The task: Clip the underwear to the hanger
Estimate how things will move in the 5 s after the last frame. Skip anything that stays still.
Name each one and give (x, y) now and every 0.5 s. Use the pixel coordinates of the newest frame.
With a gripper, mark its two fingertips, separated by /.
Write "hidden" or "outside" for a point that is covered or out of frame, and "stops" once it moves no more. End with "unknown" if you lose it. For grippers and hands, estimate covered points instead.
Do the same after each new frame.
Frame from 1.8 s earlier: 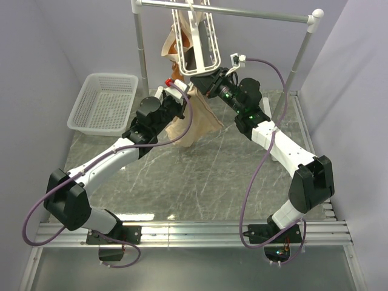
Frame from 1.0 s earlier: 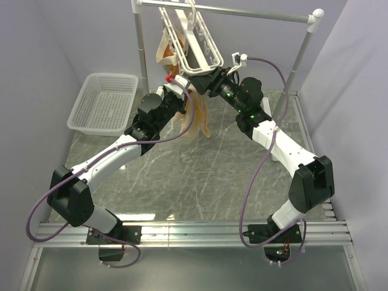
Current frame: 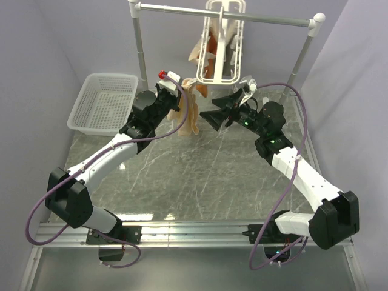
white clip hanger: (221, 41) (231, 47) stops
orange underwear: (207, 64) (224, 75) (216, 75) (214, 76) (218, 79) (214, 73) (219, 73) stops
grey underwear with cream waistband: (215, 50) (264, 65) (254, 69) (250, 67) (249, 77) (252, 69) (261, 69) (265, 70) (261, 69) (263, 69) (258, 68)
robot's left gripper: (183, 86)/(183, 86) (179, 87)/(181, 87) (178, 85)/(180, 86) (178, 85)/(180, 86) (175, 85)/(185, 93) (195, 97)/(205, 105) (201, 87)/(208, 93) (195, 91)/(203, 96) (194, 82)/(200, 85) (199, 82)/(200, 82) (201, 84)/(202, 84)
robot's right gripper: (201, 112)/(212, 101) (204, 130)/(209, 112) (216, 101)/(225, 89) (220, 71)/(225, 67) (219, 70)/(221, 69) (211, 74)/(213, 72) (208, 73)/(210, 73) (209, 74)/(211, 75) (207, 75)/(209, 76) (208, 75)/(216, 74) (211, 90)/(221, 81)

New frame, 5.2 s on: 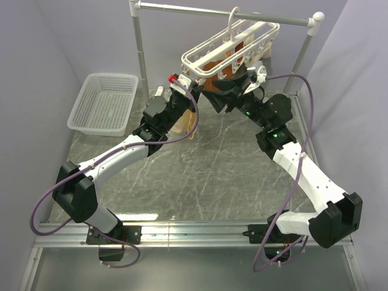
beige underwear: (184, 107) (184, 105) (185, 105) (185, 103) (185, 102) (184, 102) (183, 101) (183, 102) (182, 101) (178, 104) (176, 109)
grey underwear with cream waistband: (258, 67) (262, 69) (260, 70) (265, 72) (267, 72) (265, 72) (266, 72) (267, 71) (266, 71) (262, 71) (260, 70)
robot's left gripper: (202, 84)/(203, 85) (201, 83)/(202, 84) (200, 85)/(202, 86) (197, 86)/(199, 87) (180, 88)/(191, 97) (189, 126)/(189, 140) (201, 129)/(197, 142) (205, 112)/(198, 130) (206, 108)/(199, 125) (193, 118)/(192, 119) (192, 128)/(192, 128)
robot's right gripper: (203, 90)/(211, 81) (196, 87)/(206, 79) (191, 82)/(201, 75) (196, 74)/(196, 74) (194, 76)/(194, 76) (194, 75)/(194, 75) (194, 76)/(194, 76) (195, 77)/(195, 77) (195, 75)/(195, 75) (196, 75)/(196, 75) (198, 73)/(198, 73)

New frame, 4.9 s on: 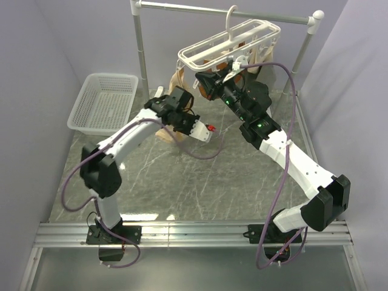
beige underwear: (175, 109) (183, 110) (185, 105) (184, 100) (184, 99) (184, 100) (185, 107) stops
orange underwear: (219, 73) (223, 71) (225, 70) stops
robot's left gripper: (192, 128)/(192, 128) (187, 124)/(187, 124) (200, 136)/(200, 136) (198, 129)/(194, 136) (198, 121)/(193, 129) (195, 122)/(195, 122) (188, 129)/(188, 129) (185, 108)/(185, 108) (185, 93)/(185, 93) (185, 90)/(185, 90) (187, 89)/(187, 89)

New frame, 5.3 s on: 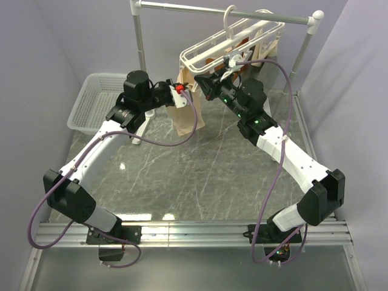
beige underwear: (187, 104) (188, 105) (189, 105) (189, 105) (190, 105) (189, 105) (193, 104) (196, 104) (188, 104) (195, 105) (196, 109)
orange underwear: (226, 68) (226, 67) (226, 67) (225, 66) (221, 67) (219, 69) (219, 69) (218, 70) (216, 70) (215, 70) (213, 69)
grey underwear with cream waistband: (264, 68) (264, 67) (263, 67) (262, 66) (258, 66) (256, 67) (257, 68) (255, 70) (249, 73) (247, 71) (244, 71)
robot's left gripper: (188, 85)/(188, 85) (191, 86)/(191, 86) (194, 88)/(194, 88) (194, 88)/(194, 88) (194, 85)/(194, 85) (194, 85)/(194, 85) (193, 85)/(193, 85) (189, 82)/(197, 101) (167, 89)/(183, 108) (124, 99)/(144, 101) (126, 122)/(145, 122)
robot's right gripper: (196, 76)/(196, 76) (197, 76)/(197, 76) (198, 77)/(198, 77) (198, 77)/(200, 76) (197, 76)/(200, 75) (194, 79)/(201, 76) (191, 80)/(205, 75) (203, 89)/(218, 79) (215, 111)/(229, 98) (229, 116)/(247, 107) (235, 131)/(253, 126)

